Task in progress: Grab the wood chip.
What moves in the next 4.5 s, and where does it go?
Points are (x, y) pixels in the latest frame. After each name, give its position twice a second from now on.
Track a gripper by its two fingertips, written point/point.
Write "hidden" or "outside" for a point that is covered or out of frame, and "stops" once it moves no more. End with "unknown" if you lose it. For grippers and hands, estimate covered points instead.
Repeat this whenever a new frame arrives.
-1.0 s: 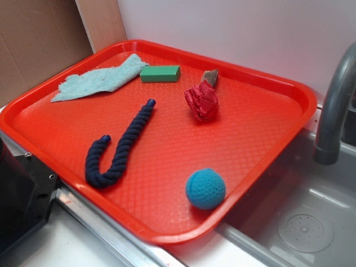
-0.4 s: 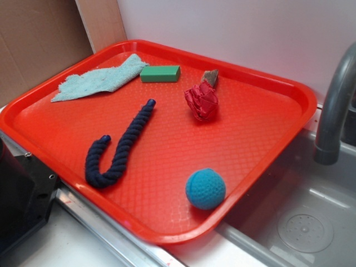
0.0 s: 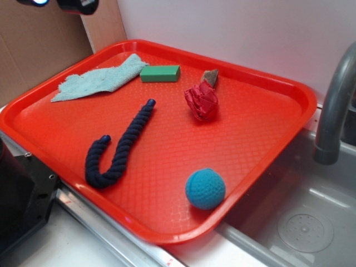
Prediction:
brown wood chip: (209, 79) (209, 79) (209, 79) (209, 79) (209, 79) (209, 79) (204, 79) (178, 75) (99, 19) hidden
crumpled red paper: (202, 101) (202, 101) (202, 101) (202, 101) (202, 101) (202, 101) (202, 101) (188, 109) (192, 111) (190, 112)
black robot gripper: (35, 4)/(76, 11) (52, 7)/(95, 10) (117, 51)/(167, 52) (151, 69)/(197, 75) (179, 78)/(223, 86) (187, 84)/(229, 93) (190, 85)/(215, 91) (166, 78)/(191, 82) (89, 22)/(115, 25) outside

